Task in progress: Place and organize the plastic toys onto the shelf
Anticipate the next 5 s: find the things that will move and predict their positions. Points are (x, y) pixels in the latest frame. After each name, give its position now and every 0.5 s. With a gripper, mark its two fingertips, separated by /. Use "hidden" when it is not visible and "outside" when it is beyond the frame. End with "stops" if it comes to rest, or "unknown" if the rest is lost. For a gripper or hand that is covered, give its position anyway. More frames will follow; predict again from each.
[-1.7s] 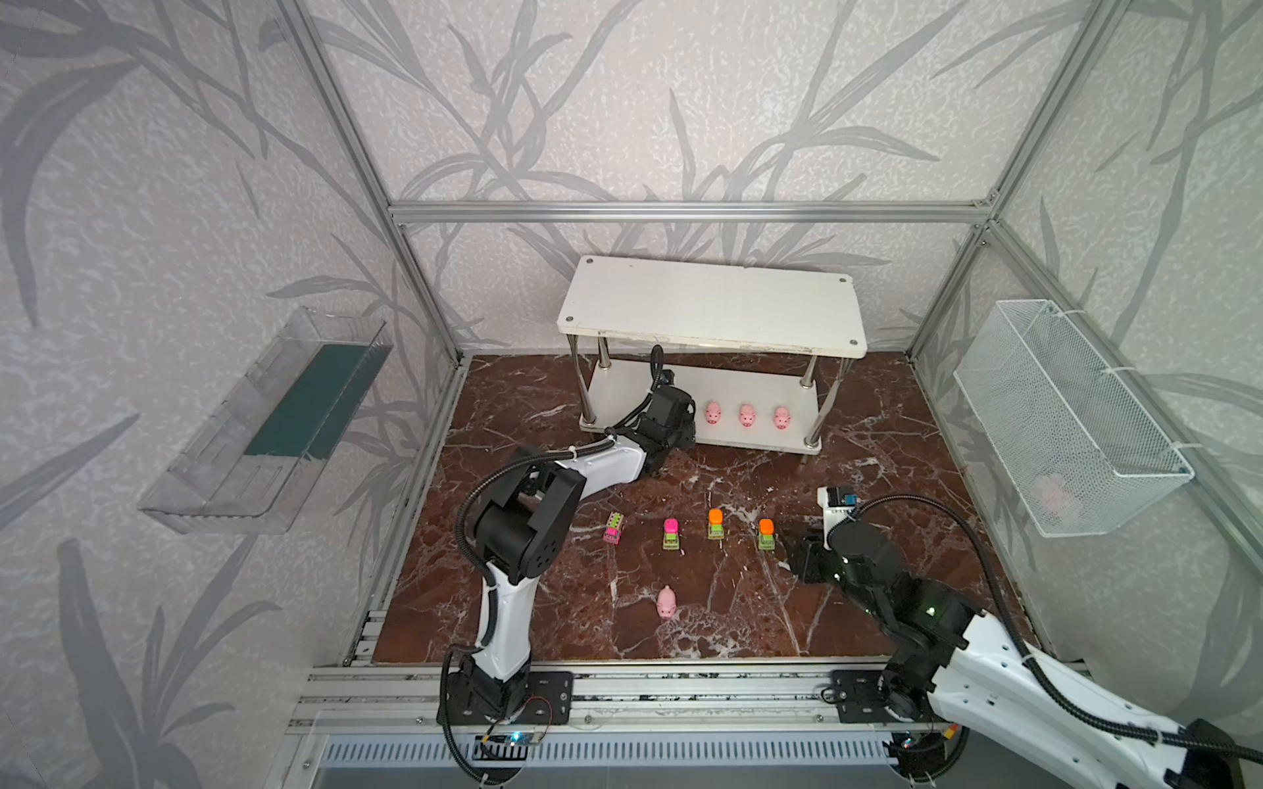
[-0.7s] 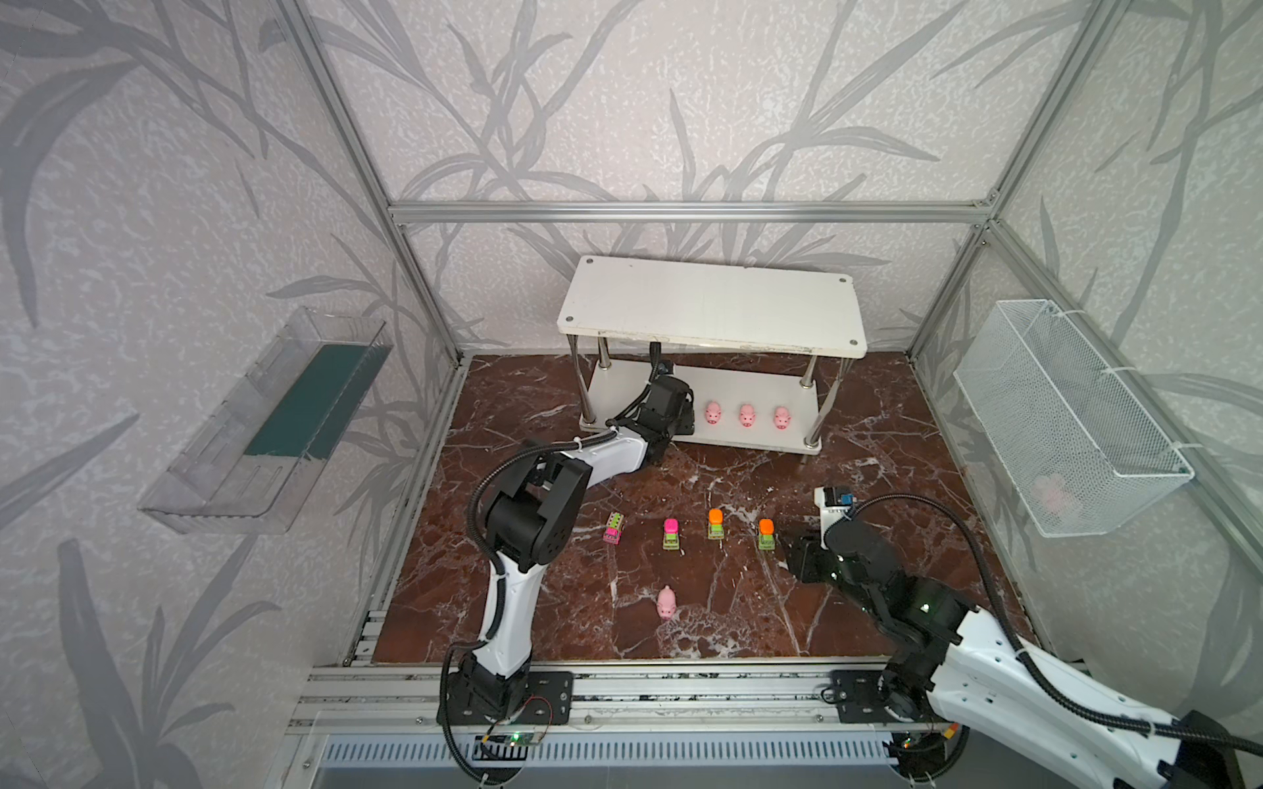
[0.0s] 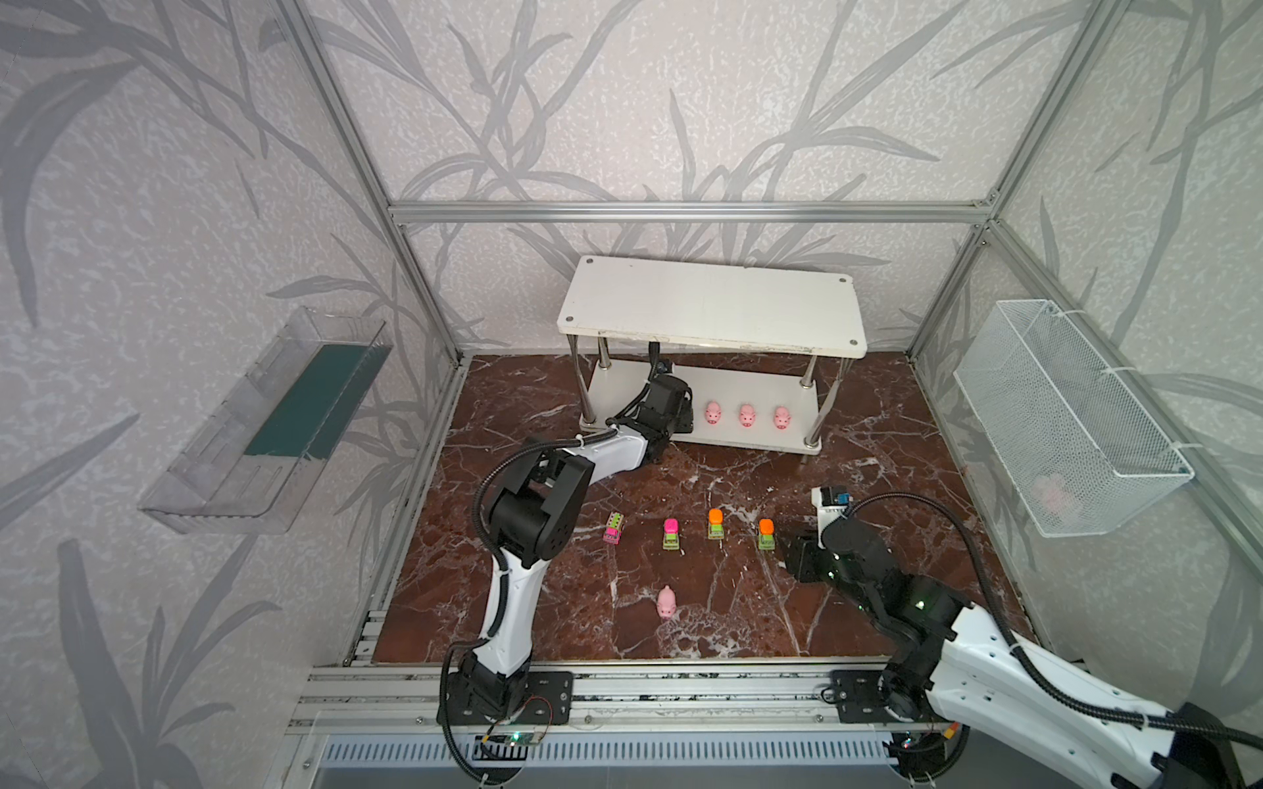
robot's left gripper: (668, 402)/(683, 402) (665, 400)/(688, 400) (653, 410)/(681, 408) (641, 430)/(672, 429) (634, 515)/(668, 518) (632, 586)/(667, 594) (651, 610)/(686, 622) (654, 606)/(686, 615) (662, 604)/(687, 611) (663, 604)/(679, 608) (648, 541)/(664, 544)

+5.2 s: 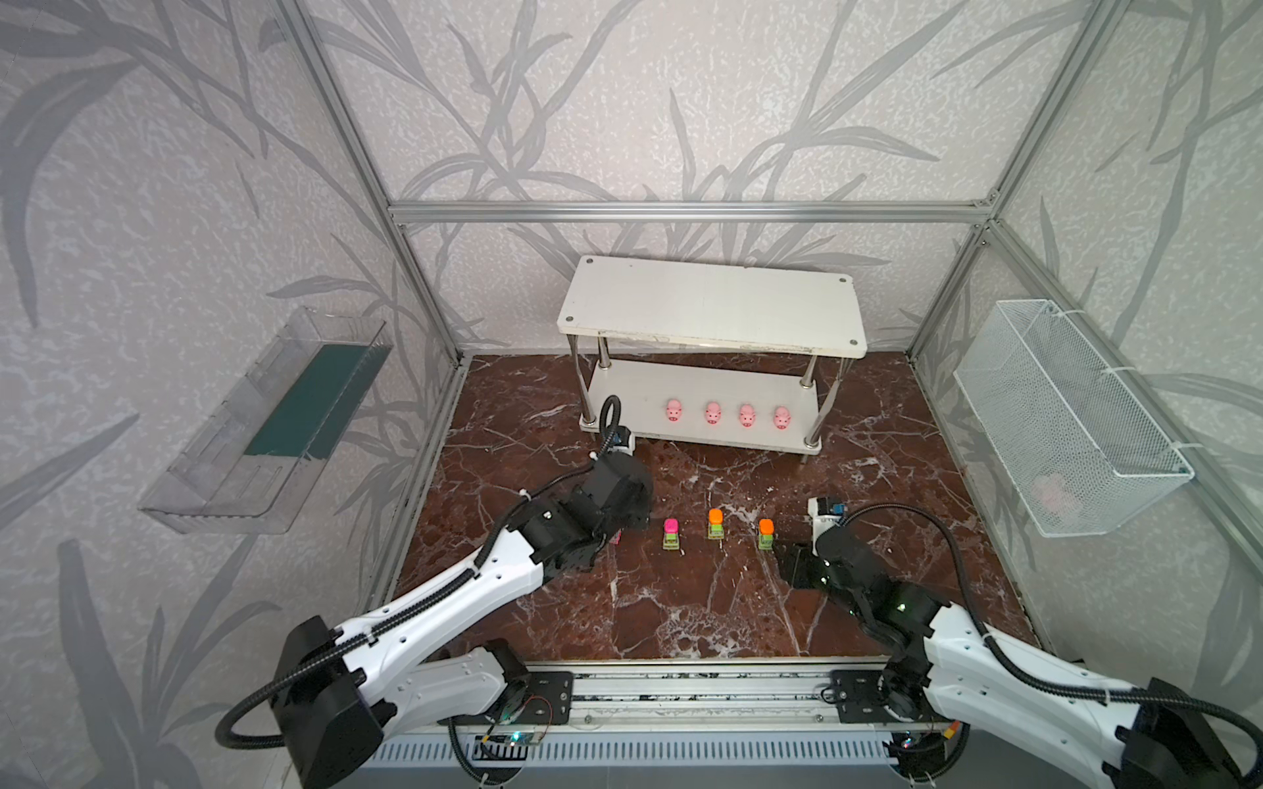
robot's left gripper: (629, 486)/(645, 487) (628, 440)/(642, 440) (630, 411)/(644, 411) (629, 404)/(643, 404) (629, 405)/(644, 405) (632, 398)/(645, 398) stops

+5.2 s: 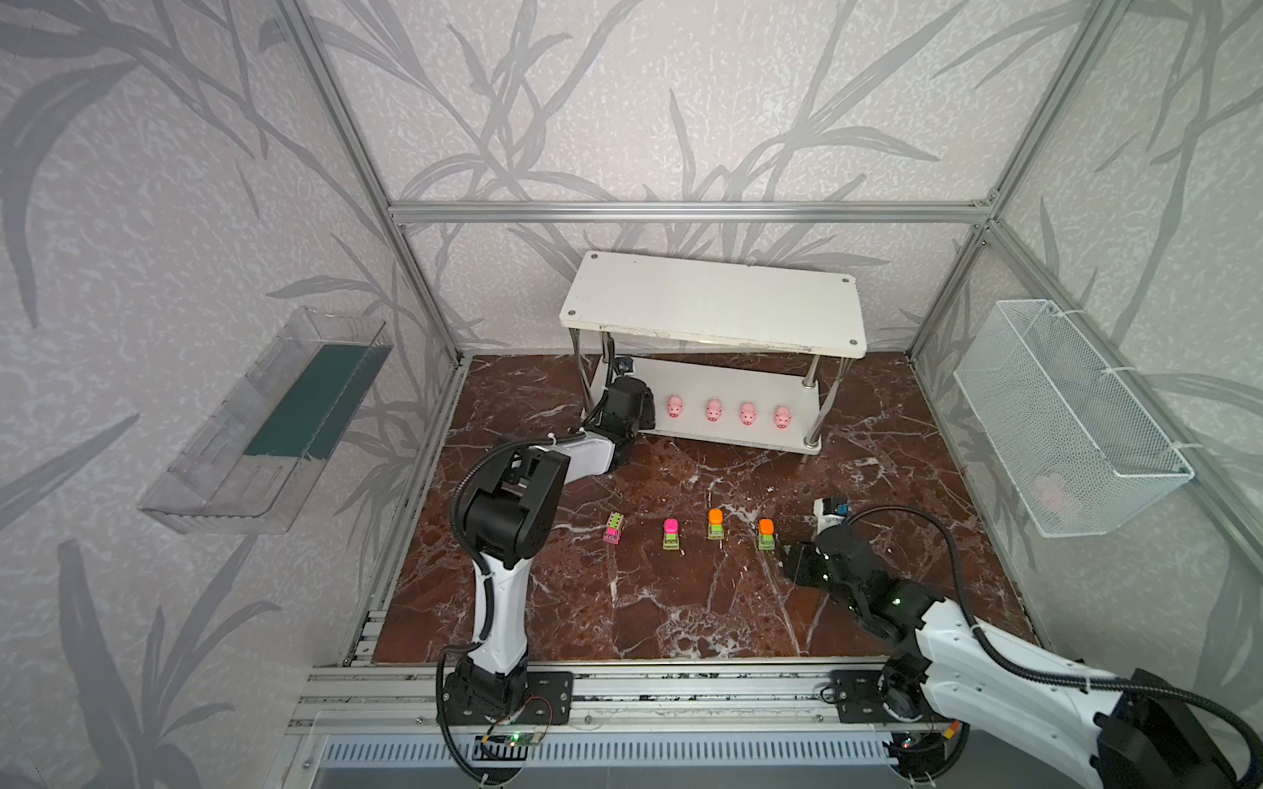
pink toy pig: hidden hidden (637, 406) (637, 406) (637, 406) (637, 406) (637, 408) (635, 416) (637, 427) stops
robot's left gripper: (625, 395)/(647, 394) (617, 393)/(645, 392) (614, 422)/(614, 422) (567, 432)/(585, 428) (573, 390)/(595, 388) (572, 381)/(601, 380) (584, 380)/(594, 379) (584, 392)/(594, 392) (587, 411)/(596, 410) (578, 412)/(604, 410) (547, 438)/(582, 433)

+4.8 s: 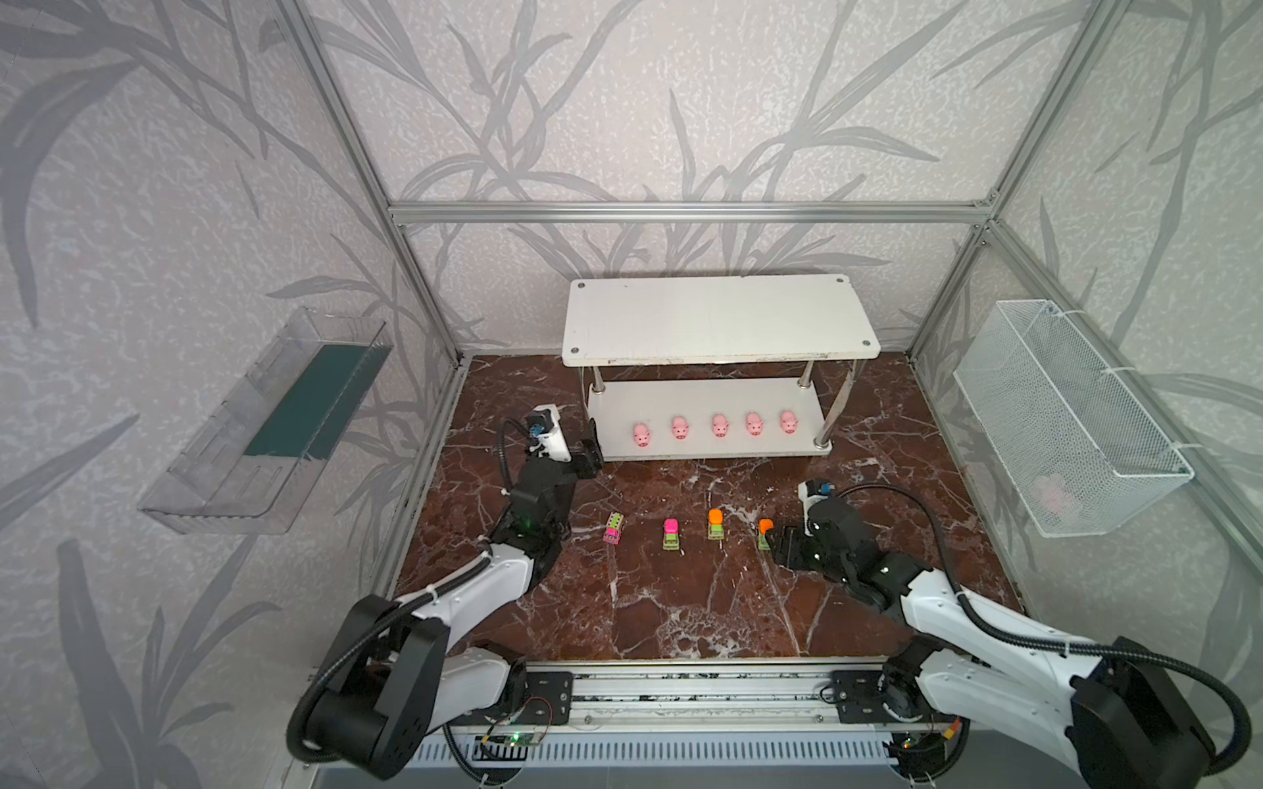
orange and green toy truck: (766, 533) hidden hidden hidden hidden hidden (814, 425) (837, 337) hidden hidden hidden
robot's left gripper: (557, 423)/(593, 420) (531, 451)/(566, 444) (533, 456)/(567, 449) (534, 458)/(569, 450) (535, 458)/(569, 451) (536, 458)/(570, 451) (548, 472)/(580, 464) (564, 481)/(595, 476) stops
robot's right gripper: (766, 534)/(794, 536) (749, 527)/(777, 525) (756, 528)/(779, 525) (758, 531)/(775, 528) (760, 529)/(771, 527) (769, 516)/(781, 515) (805, 423)/(818, 420) (822, 327)/(837, 325) (813, 314)/(826, 313) (810, 308)/(825, 307) (810, 298)/(835, 297)

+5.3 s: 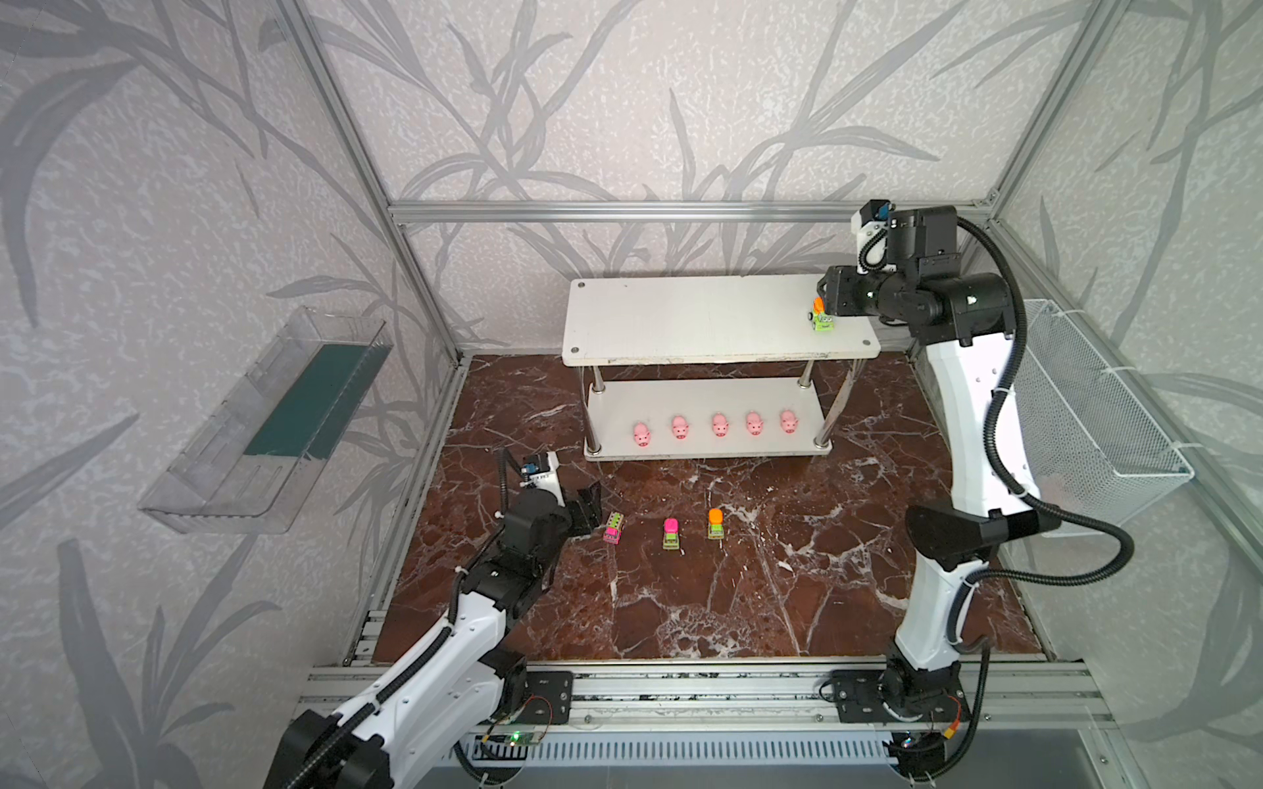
orange and green toy truck: (714, 523) (714, 523) (714, 523) (714, 523) (714, 523) hidden hidden hidden hidden (778, 424) hidden
robot's right gripper: (815, 286)/(844, 285) (862, 380)/(894, 371) (811, 523)/(839, 516) (740, 548)/(773, 540) (708, 527)/(741, 522) (699, 521)/(725, 517) (701, 521)/(718, 518) (705, 519)/(716, 517) (732, 491)/(743, 488) (776, 371)/(791, 367) (784, 303)/(798, 301)

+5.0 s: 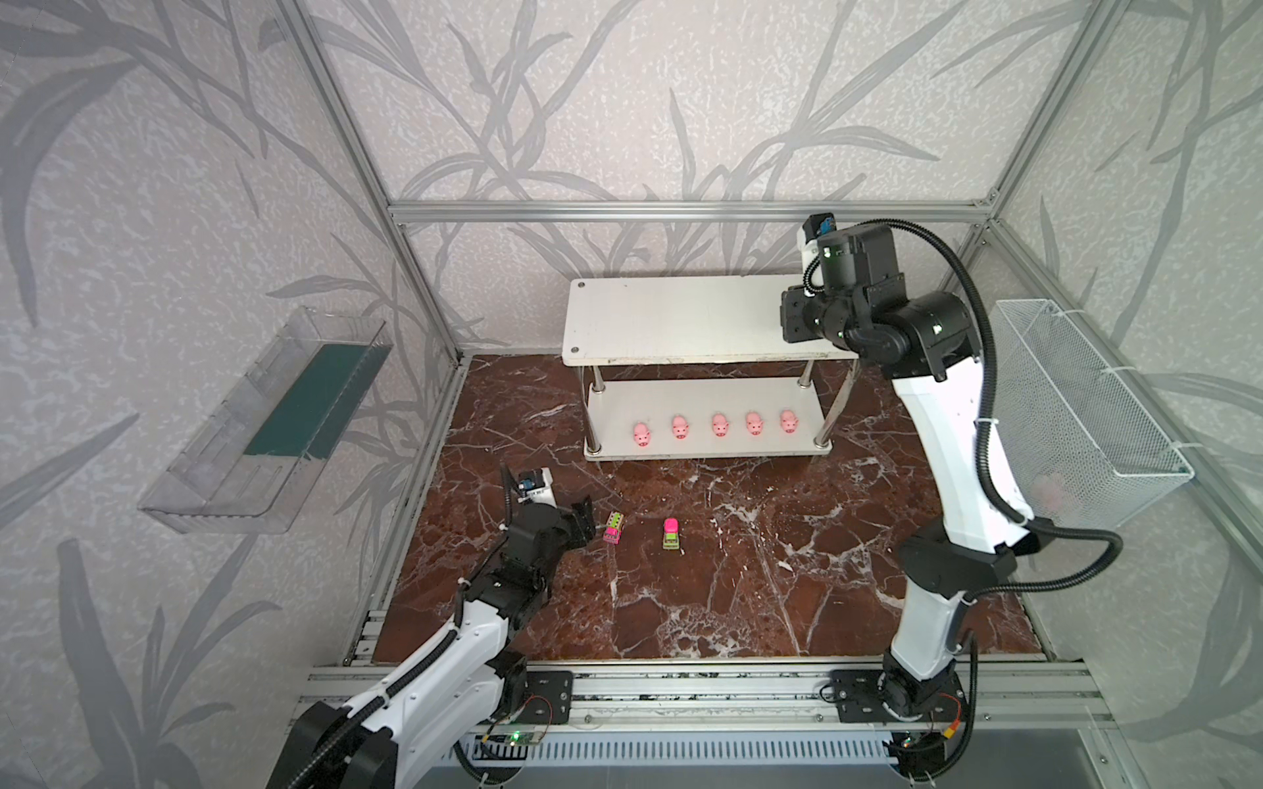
robot's left gripper: (559, 505)/(590, 498) (558, 508)/(589, 501) (558, 511)/(589, 504) (558, 513)/(589, 506) (558, 513)/(589, 506) (558, 513)/(589, 506) (556, 508)/(587, 501) (555, 482)/(592, 473) stops
robot's right gripper: (784, 303)/(798, 301) (767, 312)/(780, 310) (761, 311)/(774, 310) (755, 308)/(780, 308) (753, 276)/(784, 275) (791, 323)/(823, 312) (746, 504)/(771, 483) (679, 564)/(706, 547) (660, 544)/(689, 530) (658, 536)/(683, 527) (667, 533)/(680, 529)

